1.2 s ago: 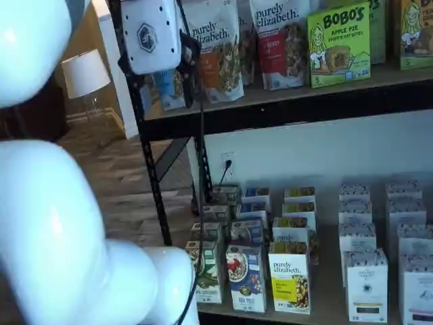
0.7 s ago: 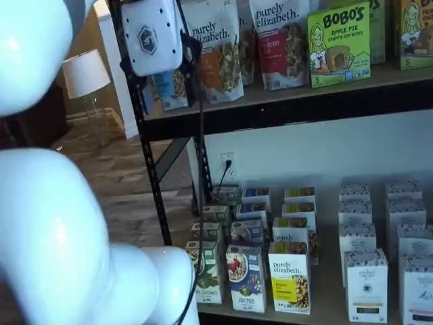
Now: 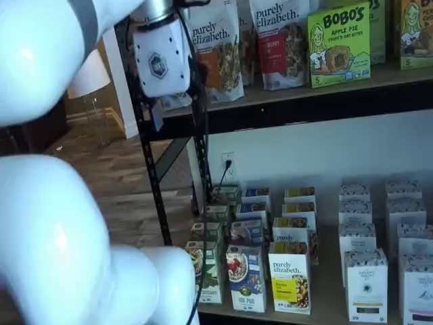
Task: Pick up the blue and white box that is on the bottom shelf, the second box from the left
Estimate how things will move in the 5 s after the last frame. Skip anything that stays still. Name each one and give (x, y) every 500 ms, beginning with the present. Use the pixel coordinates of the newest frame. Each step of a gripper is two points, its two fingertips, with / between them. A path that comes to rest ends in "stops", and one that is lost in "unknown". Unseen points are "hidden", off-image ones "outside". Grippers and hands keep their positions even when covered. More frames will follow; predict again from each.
gripper: (159, 124)/(196, 119) (173, 151)/(207, 146) (183, 183)/(215, 180) (192, 206)/(223, 203) (195, 217)/(224, 215) (197, 224)/(224, 223) (205, 231)/(231, 230) (217, 243)/(242, 242) (225, 251)/(250, 250) (227, 248)/(251, 247) (228, 247)/(252, 246)

